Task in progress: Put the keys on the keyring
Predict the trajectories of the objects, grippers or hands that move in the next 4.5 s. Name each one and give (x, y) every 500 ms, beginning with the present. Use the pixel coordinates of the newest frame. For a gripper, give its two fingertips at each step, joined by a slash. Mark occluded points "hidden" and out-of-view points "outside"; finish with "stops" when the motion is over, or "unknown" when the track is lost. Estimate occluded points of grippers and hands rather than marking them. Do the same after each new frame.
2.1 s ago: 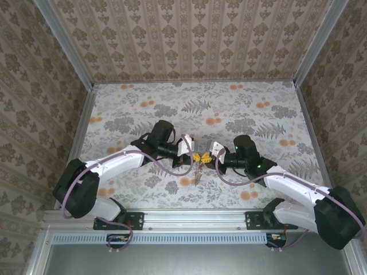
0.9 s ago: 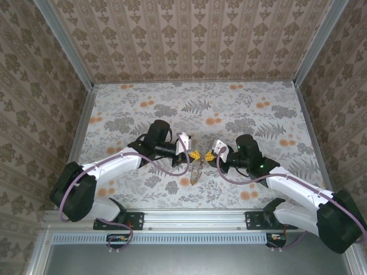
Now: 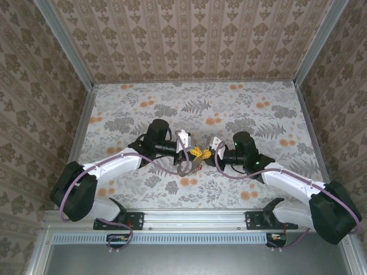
large perforated metal keyring plate: (190, 166) (193, 167) (191, 168) (183, 168) (179, 170) (185, 172) (189, 174) stops
key with red tag: (200, 166) (198, 163) (197, 161) hidden hidden hidden hidden (188, 157) stops
robot's left gripper: (201, 155)/(201, 155) (200, 154)/(200, 154) (191, 156)/(191, 156) (180, 153)/(180, 153) (177, 154)/(177, 154) (192, 162)/(192, 162) (201, 163)/(201, 163) (202, 158)/(203, 165) (134, 126)/(152, 135) (116, 130)/(135, 134)
robot's right gripper: (200, 157)/(201, 156) (204, 154)/(205, 152) (211, 151)/(215, 145) (214, 149)/(222, 142) (216, 149)/(227, 140) (221, 149)/(236, 141) (222, 153)/(235, 147) (234, 143)/(253, 142) (247, 135)/(266, 134) (244, 128)/(264, 128)

